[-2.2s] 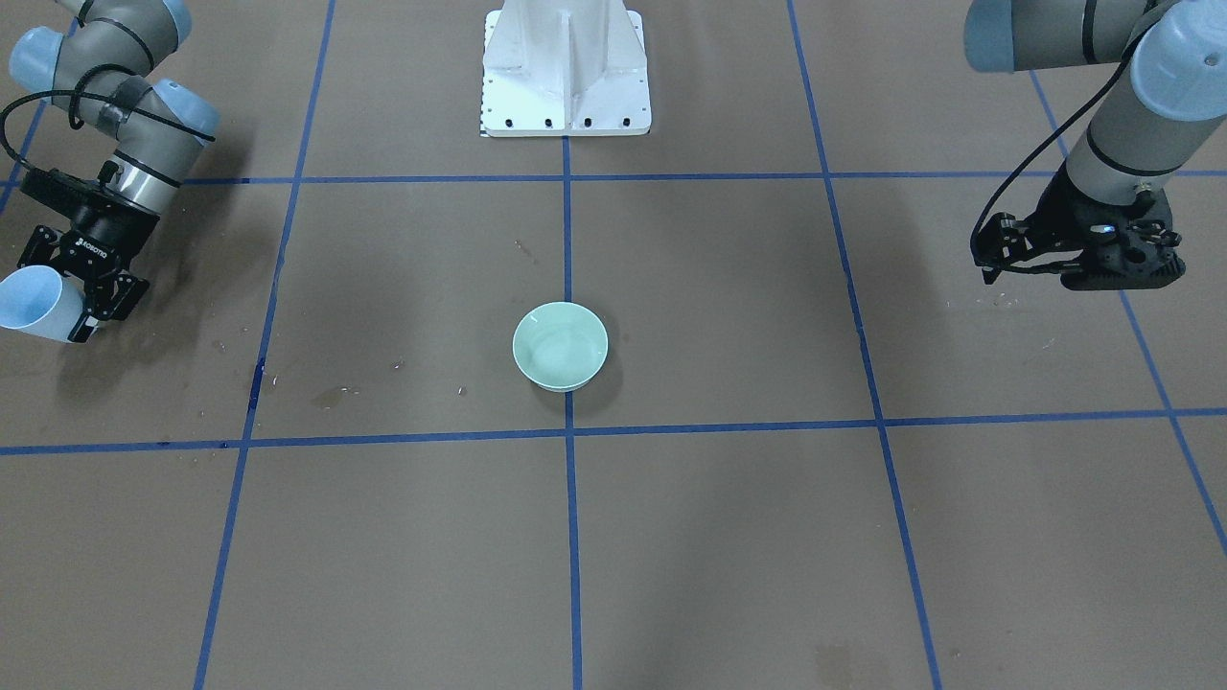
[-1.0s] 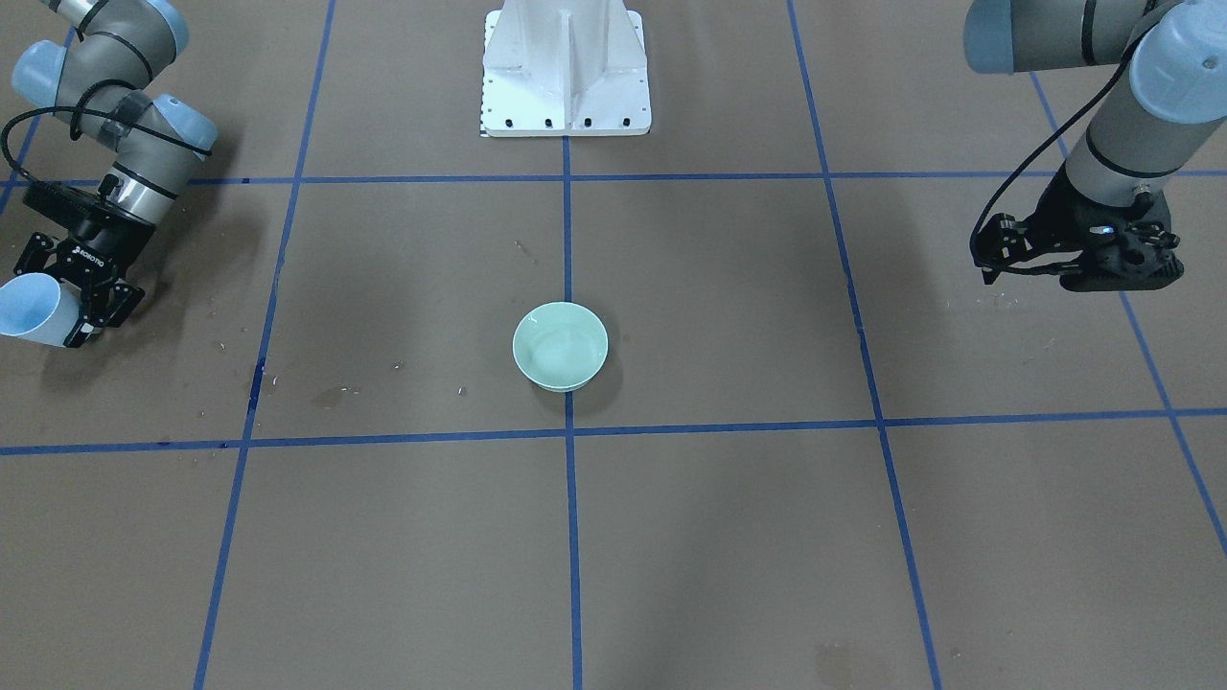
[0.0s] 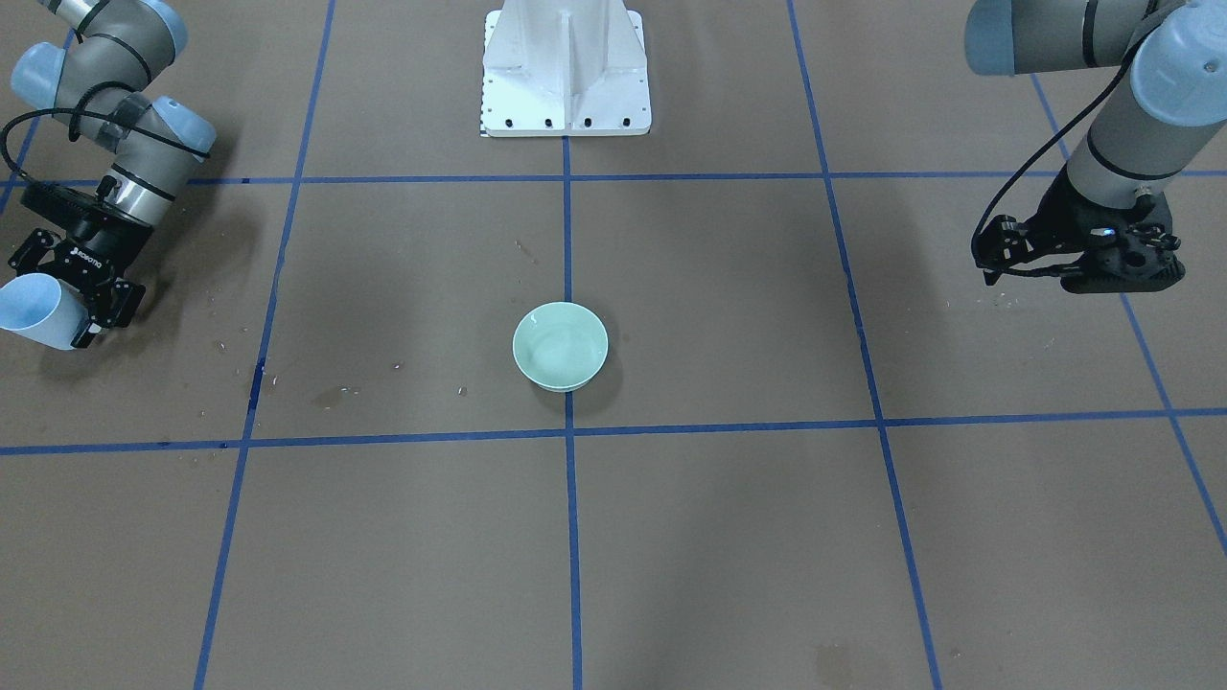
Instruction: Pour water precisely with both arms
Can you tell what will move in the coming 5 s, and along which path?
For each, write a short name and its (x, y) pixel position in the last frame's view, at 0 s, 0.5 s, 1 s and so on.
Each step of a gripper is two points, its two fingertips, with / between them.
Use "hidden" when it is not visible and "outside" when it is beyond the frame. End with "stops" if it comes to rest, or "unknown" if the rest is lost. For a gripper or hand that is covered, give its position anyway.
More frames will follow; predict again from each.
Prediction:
robot's left gripper: (1074, 276)/(991, 278) (1074, 276)/(991, 278) (1075, 275)/(992, 277) (1075, 275)/(992, 277) (1075, 276)/(992, 278) (1075, 276)/(992, 278) (1075, 276)/(993, 278) (1076, 277)/(993, 279) (1054, 294)/(972, 297) (907, 343)/(828, 348) (745, 345)/(677, 344)
robot's right gripper: (67, 339)/(8, 304) (75, 334)/(15, 300) (69, 326)/(8, 292) (76, 308)/(15, 272) (92, 295)/(31, 260) (115, 248)/(51, 208) (150, 203)/(80, 158) (164, 212)/(79, 161) (103, 269)/outside outside outside

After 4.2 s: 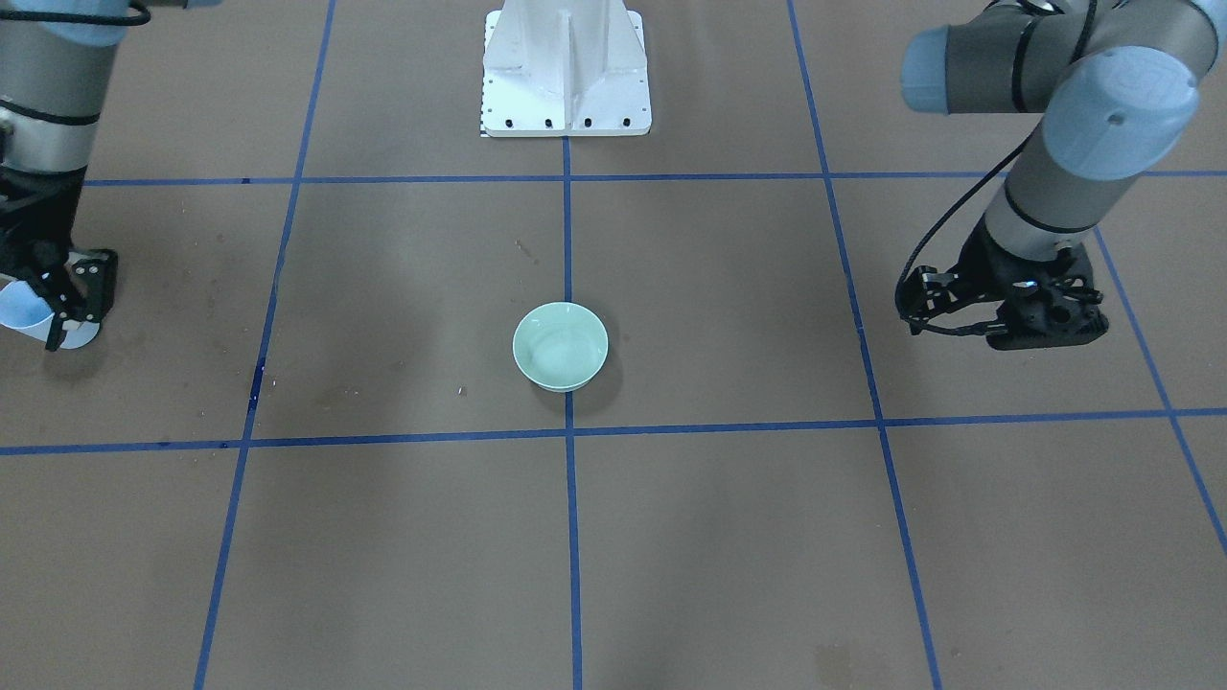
mint green bowl: (560, 347) (560, 347) (560, 347) (560, 347) (560, 347) (560, 347) (560, 347) (560, 347) (560, 347) (560, 347) (659, 332)
robot's left gripper: (997, 321)/(915, 326) (819, 357)/(745, 358) (698, 324)/(633, 321) (634, 311)/(570, 306) (618, 327)/(556, 324) (611, 335)/(566, 333) (607, 340)/(578, 339) (608, 344)/(588, 344) (607, 346)/(594, 346) (603, 346)/(601, 346) (646, 323)/(644, 323)
robot's right gripper: (48, 336)/outside outside outside outside outside outside outside stops

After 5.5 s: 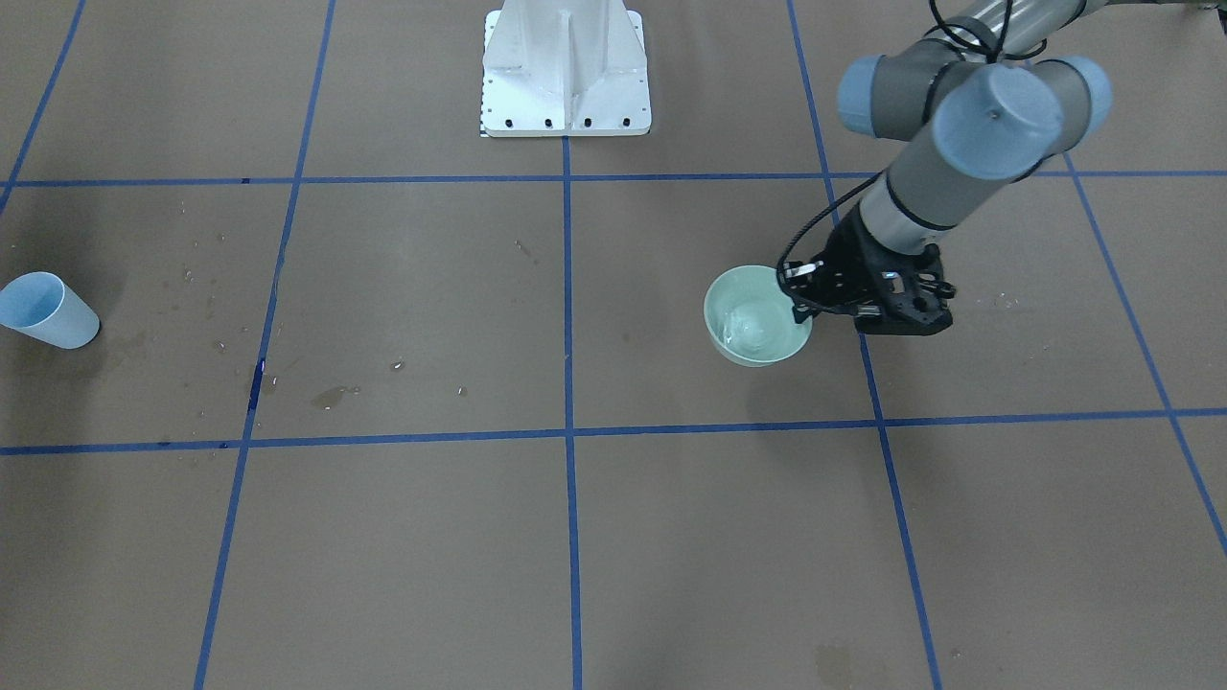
mint green bowl: (757, 316) (937, 313) (985, 310) (1019, 308) (1053, 305) (1038, 303) (1017, 300) (996, 297) stops
robot's left gripper: (793, 317)/(791, 317) (973, 318)/(971, 318) (1094, 316)/(1092, 315) (1107, 314)/(1105, 314) (1091, 308)/(1090, 308) (1058, 304)/(1056, 304) (1040, 300)/(1039, 300) (1032, 298)/(1028, 298) (1029, 297)/(1017, 295) (1054, 297)/(1007, 289) (1076, 307)/(1018, 300)

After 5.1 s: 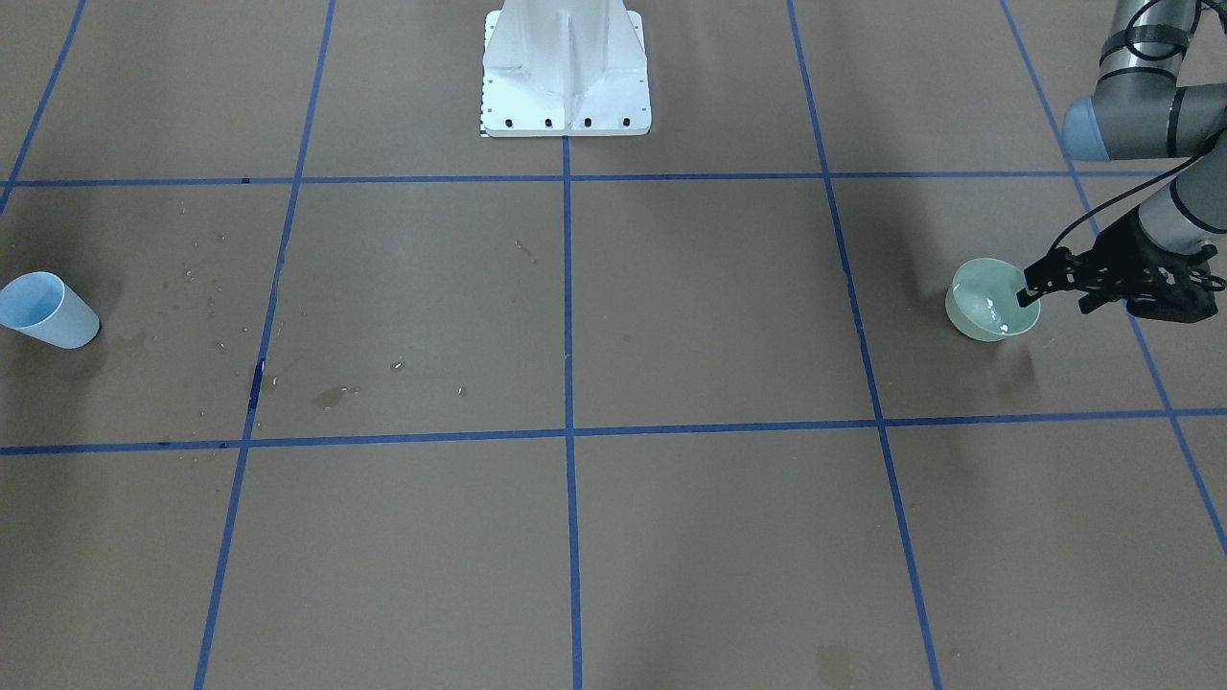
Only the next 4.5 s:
robot's left gripper: (1079, 309)/(1021, 302) (1164, 336)/(1091, 329) outside/(1225, 346) outside outside outside stops

